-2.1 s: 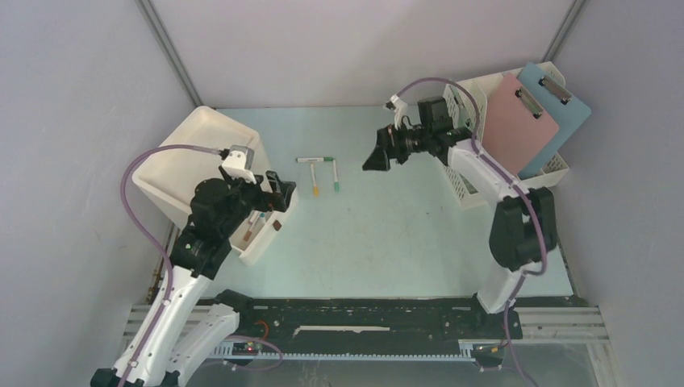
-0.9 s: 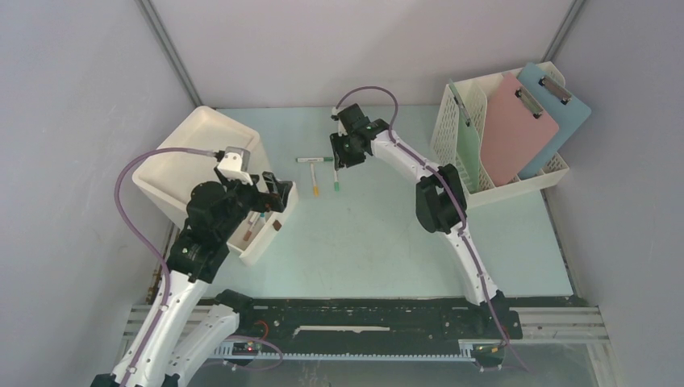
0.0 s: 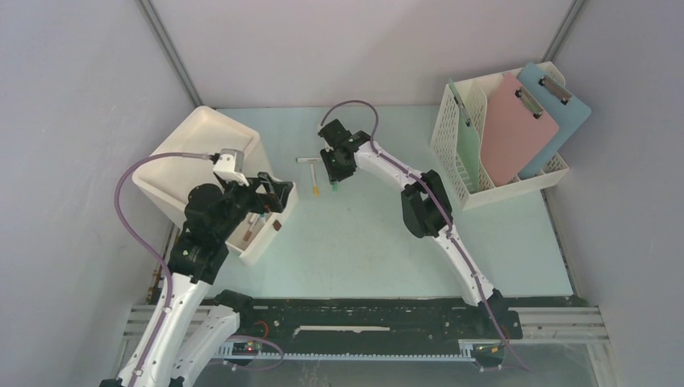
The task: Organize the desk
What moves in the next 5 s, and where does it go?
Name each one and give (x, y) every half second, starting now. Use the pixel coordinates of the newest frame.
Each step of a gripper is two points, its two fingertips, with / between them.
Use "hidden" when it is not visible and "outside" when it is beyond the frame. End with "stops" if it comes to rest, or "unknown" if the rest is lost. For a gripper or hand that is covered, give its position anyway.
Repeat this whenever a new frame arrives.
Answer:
white marker with teal cap: (335, 175) (336, 181) (344, 194) (342, 199) (341, 201) (341, 201) (341, 201) (341, 200) (342, 202) (345, 207) (344, 208)
robot's left gripper: (262, 179)/(291, 182) (271, 179)/(296, 182) (287, 186)/(307, 185) (294, 183)/(312, 182) (299, 178)/(315, 176) (296, 180)/(313, 178) (286, 188)/(305, 188) (283, 192)/(303, 191) (285, 198)/(303, 197) (284, 203)/(302, 200) (294, 196)/(306, 187)
robot's right gripper: (332, 182)/(339, 180) (336, 184)/(337, 183) (348, 200)/(349, 200) (345, 193)/(345, 193) (348, 188)/(348, 188) (343, 198)/(350, 192) (346, 209)/(351, 199) (343, 203)/(345, 198) (345, 204)/(345, 204) (350, 210)/(350, 210) (351, 199)/(351, 199)

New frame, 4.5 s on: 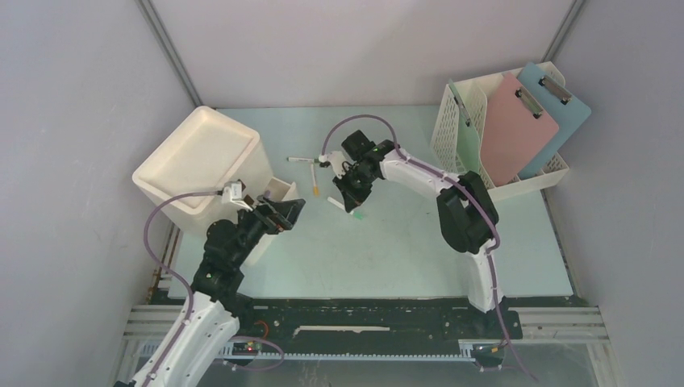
white marker with teal cap: (345, 207) (344, 208) (331, 219) (329, 220) (329, 220) (329, 220) (323, 222) hidden hidden hidden hidden
robot's left gripper: (285, 203)/(303, 200) (295, 195)/(307, 186) (302, 194)/(312, 183) (314, 202)/(335, 194) (323, 209)/(340, 206) (324, 217)/(333, 216) (327, 217)/(328, 217) (319, 200)/(319, 200) (279, 196)/(279, 196) (256, 192)/(271, 199) (256, 192)/(287, 201)
robot's right gripper: (349, 209)/(349, 209) (351, 197)/(351, 197) (347, 193)/(347, 193) (355, 190)/(355, 190) (363, 184)/(363, 184) stops

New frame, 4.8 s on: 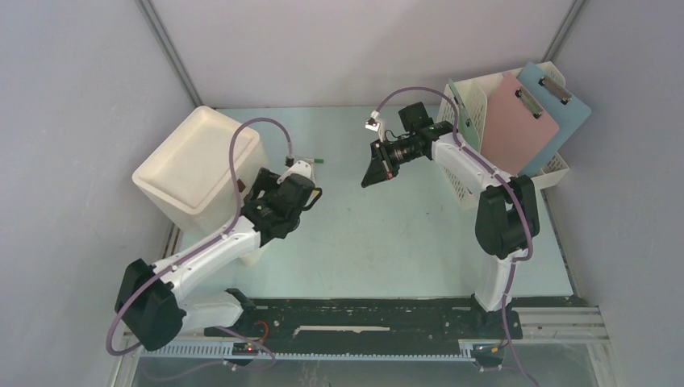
robot's left gripper: (253, 190)/(280, 200) (276, 187)/(308, 191) (302, 185)/(332, 190) (309, 182)/(339, 185) (307, 183)/(335, 184) (306, 180)/(329, 178) (309, 176)/(324, 175) (311, 183)/(319, 182) (315, 182)/(315, 182) (314, 185)/(314, 185) (289, 183)/(289, 183)
robot's right gripper: (363, 184)/(363, 184) (363, 184)/(363, 184) (364, 183)/(364, 183) (378, 185)/(379, 184) (385, 208)/(391, 186) stops

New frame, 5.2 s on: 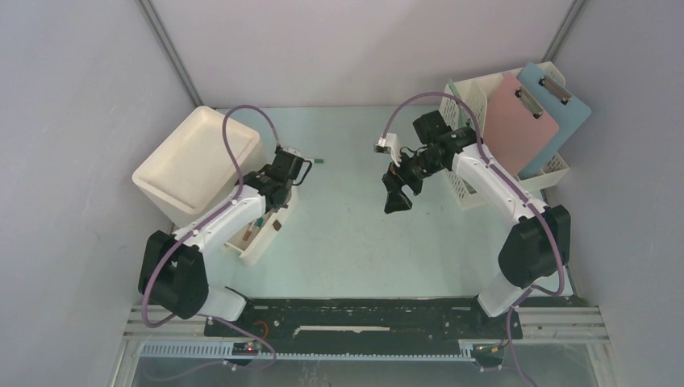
robot's left gripper: (269, 198)/(269, 198) (255, 196)/(271, 199) (287, 175)/(315, 173) (275, 160)/(305, 158) (264, 183)/(294, 180) (295, 162)/(314, 152) (313, 134)/(323, 122) (309, 162)/(320, 152) (303, 168)/(313, 157) (304, 166)/(312, 157) (310, 165)/(312, 163)
robot's right gripper: (386, 210)/(392, 189) (383, 209)/(390, 187) (373, 187)/(381, 168) (338, 169)/(343, 144) (322, 162)/(329, 141) (348, 169)/(355, 156) (378, 197)/(383, 184) (384, 204)/(389, 192) stops

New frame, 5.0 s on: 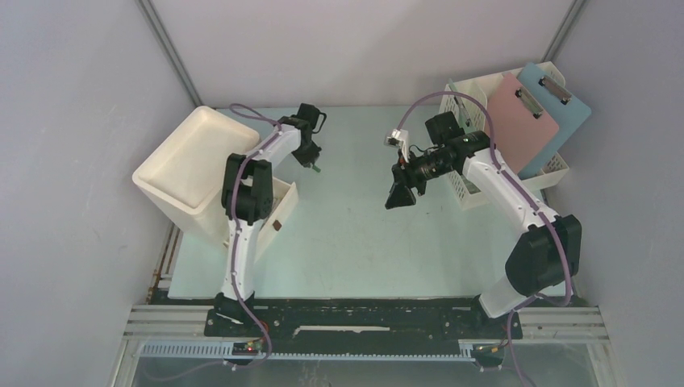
white marker with dark green cap: (307, 158) (316, 174) (317, 184) (316, 184) (307, 183) (284, 189) (263, 212) (262, 212) (262, 213) hidden hidden
cream drawer with brown handle: (256, 217) (256, 217) (256, 217) (256, 217) (256, 217) (256, 217) (256, 217) (256, 217) (256, 217) (246, 211) (236, 206)
robot's left gripper: (311, 166)/(313, 164) (322, 183)/(323, 182) (314, 189)/(319, 189) (316, 184)/(316, 184) (316, 173)/(316, 173) (278, 188)/(278, 188) (250, 204)/(265, 206) (288, 198)/(291, 198) (303, 210)/(303, 210) (269, 206)/(288, 213) (260, 193)/(284, 203)

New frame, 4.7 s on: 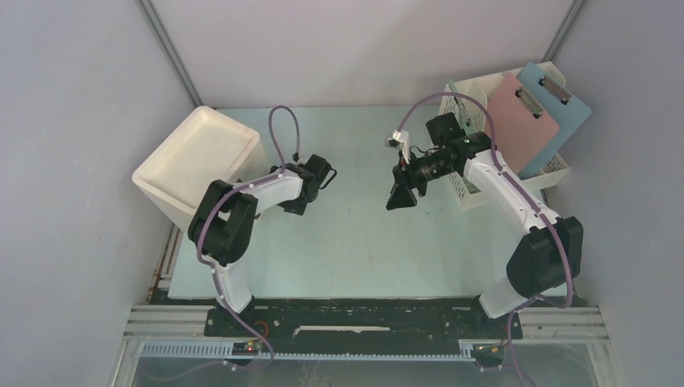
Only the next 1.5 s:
robot's left gripper: (260, 198)/(284, 208) (259, 188)/(284, 197) (251, 163)/(281, 170) (219, 139)/(259, 141)

